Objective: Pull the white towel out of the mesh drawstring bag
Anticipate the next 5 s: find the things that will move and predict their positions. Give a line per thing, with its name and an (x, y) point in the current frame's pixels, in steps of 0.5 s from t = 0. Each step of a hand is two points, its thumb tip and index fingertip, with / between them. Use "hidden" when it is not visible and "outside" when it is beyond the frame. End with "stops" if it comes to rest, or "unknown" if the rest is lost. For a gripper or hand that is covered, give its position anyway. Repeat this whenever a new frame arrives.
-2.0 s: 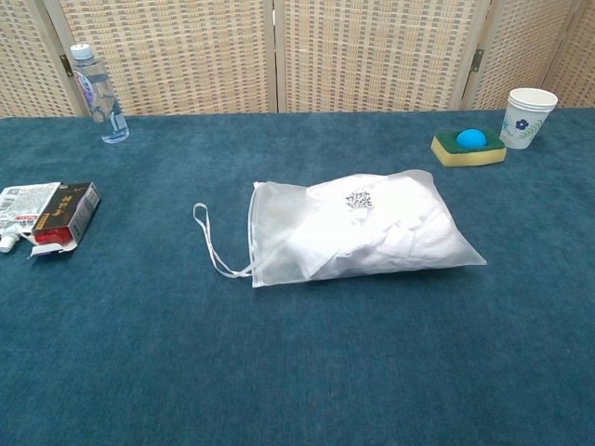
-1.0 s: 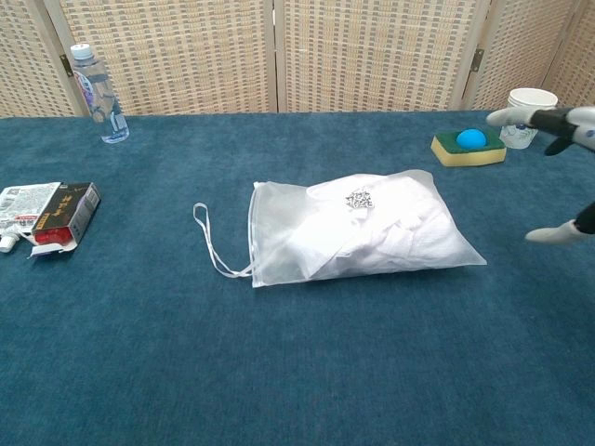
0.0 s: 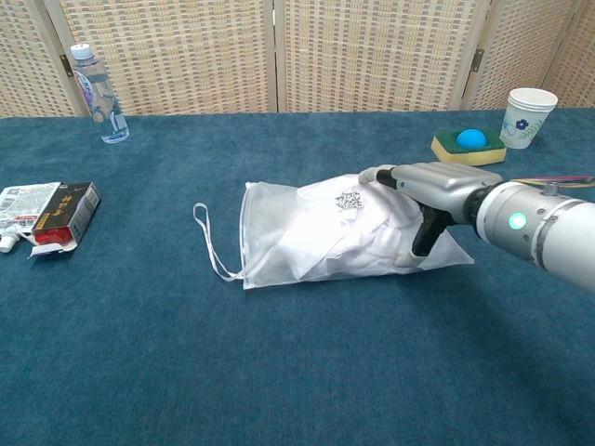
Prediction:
white towel: (357, 228) (329, 231) (327, 222) (361, 142) (385, 79) (344, 67) (313, 58) (294, 49) (279, 39) (266, 36) (256, 35)
translucent mesh bag: (349, 230) (324, 232) (327, 219) (363, 138) (381, 84) (341, 70) (312, 61) (293, 54) (274, 45) (260, 41) (249, 39)
left robot hand: outside outside outside outside (37, 122)/(55, 35) (89, 69)/(106, 6) (125, 65)/(145, 0) (154, 64)/(177, 0) (154, 73)/(177, 0) (164, 71)/(184, 0) (177, 53)/(195, 0)
right robot hand: (394, 263)/(360, 181) (370, 260)/(333, 191) (366, 241)/(346, 187) (411, 168)/(394, 104) (451, 128)/(430, 45) (418, 114)/(399, 23) (390, 105)/(376, 12) (377, 99)/(363, 3) (363, 88)/(350, 0) (352, 85)/(341, 0) (343, 86)/(331, 0)

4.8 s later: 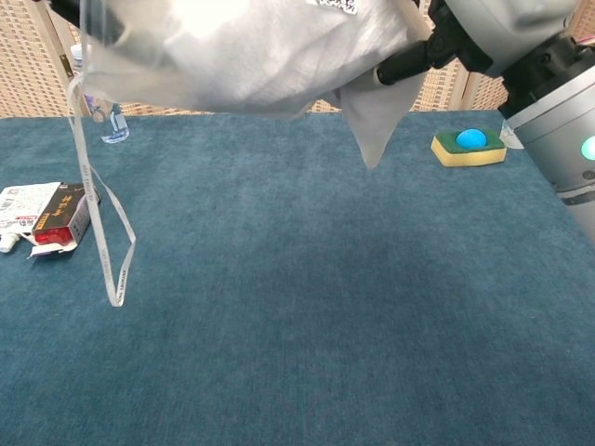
white towel: (257, 35) (255, 33) (258, 37) (263, 58) (271, 98) (240, 166) (226, 200) (223, 207) (222, 210) stops
translucent mesh bag: (250, 40) (248, 39) (256, 43) (285, 68) (327, 111) (279, 188) (259, 226) (256, 232) stops
left robot hand: (177, 61)/(195, 0) (178, 41)/(194, 0) (169, 18)/(184, 0) (154, 17)/(170, 2) (148, 51)/(163, 33) (156, 76)/(171, 64) (161, 102)/(176, 92) (161, 118)/(175, 108) (158, 124)/(173, 115) (157, 127)/(171, 118) (154, 132)/(169, 122)
right robot hand: (343, 86)/(332, 0) (342, 86)/(331, 0) (345, 91)/(334, 0) (362, 114)/(348, 22) (400, 150)/(382, 69) (428, 172)/(391, 79) (441, 191)/(400, 109) (420, 212)/(386, 154) (387, 219)/(361, 178) (364, 216)/(341, 183) (349, 222)/(327, 194)

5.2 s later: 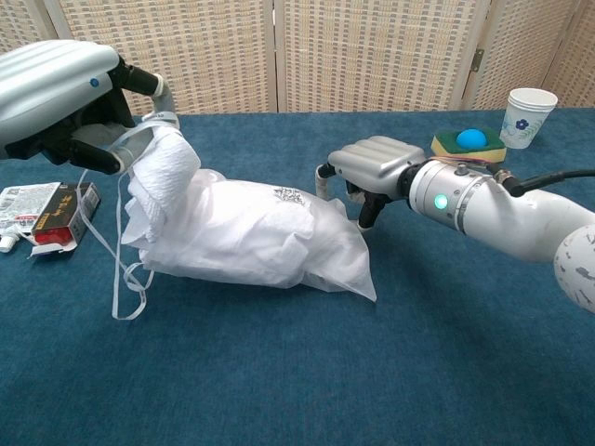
white towel: (219, 215) (224, 214) (228, 210) (219, 196) (219, 201) (228, 211) (206, 203) (206, 208) (229, 238) stops
translucent mesh bag: (256, 236) (266, 235) (285, 228) (350, 217) (438, 216) (501, 208) (504, 200) (497, 206) (493, 209) stops
left robot hand: (152, 134)/(167, 125) (150, 138)/(165, 129) (132, 140)/(146, 131) (99, 128)/(113, 119) (93, 121)/(107, 112) (70, 111)/(86, 102) (30, 90)/(47, 78) (32, 106)/(54, 80) (34, 138)/(61, 52) (14, 136)/(34, 54) (0, 138)/(5, 53)
right robot hand: (343, 226)/(323, 201) (346, 221)/(332, 205) (368, 205)/(356, 192) (425, 200)/(416, 184) (510, 187)/(501, 172) (579, 173)/(569, 158) (582, 163)/(570, 138) (576, 167)/(549, 83) (583, 153)/(553, 60) (589, 145)/(560, 47) outside

